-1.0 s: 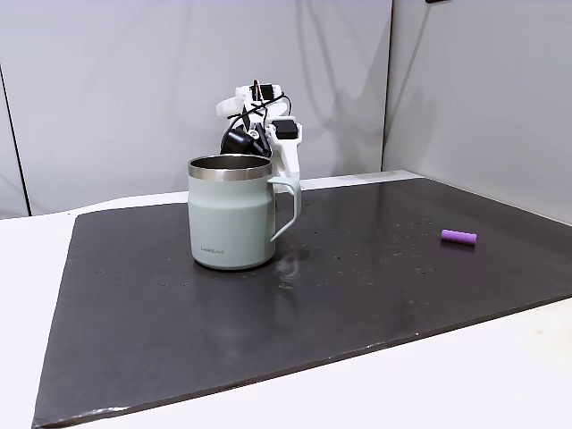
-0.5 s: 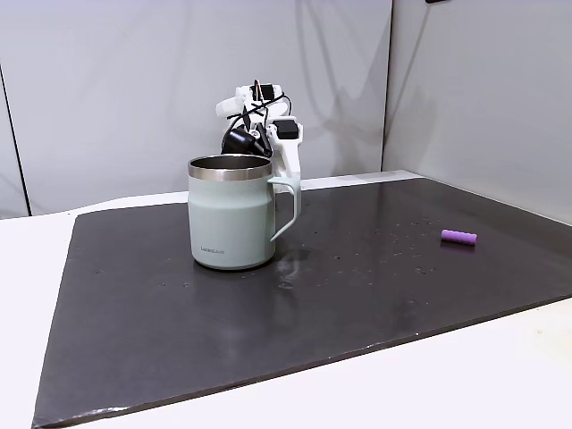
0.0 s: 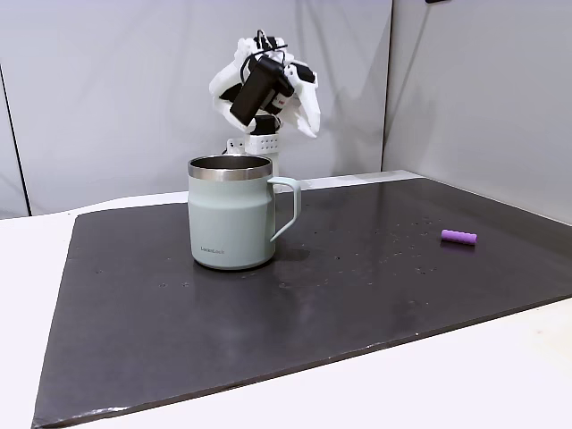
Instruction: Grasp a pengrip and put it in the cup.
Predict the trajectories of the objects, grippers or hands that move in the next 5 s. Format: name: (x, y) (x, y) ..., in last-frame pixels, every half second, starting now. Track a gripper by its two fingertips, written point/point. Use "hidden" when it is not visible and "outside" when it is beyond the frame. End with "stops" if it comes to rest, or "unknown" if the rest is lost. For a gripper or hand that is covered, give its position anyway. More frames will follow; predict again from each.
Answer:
purple pen grip: (459, 237) (459, 237) (459, 237) (459, 237) (459, 237) (458, 237) (456, 238) (434, 203) (368, 117) (294, 74) (258, 96)
white robot gripper: (314, 137)/(317, 133) (355, 145)/(362, 142) (396, 154)/(407, 151) (426, 198)/(444, 192) (448, 225)/(465, 216) (450, 243)/(463, 234) (454, 244)/(461, 236) (434, 209)/(440, 201) (365, 122)/(376, 114) (290, 80)/(304, 71) (252, 103)/(267, 96)

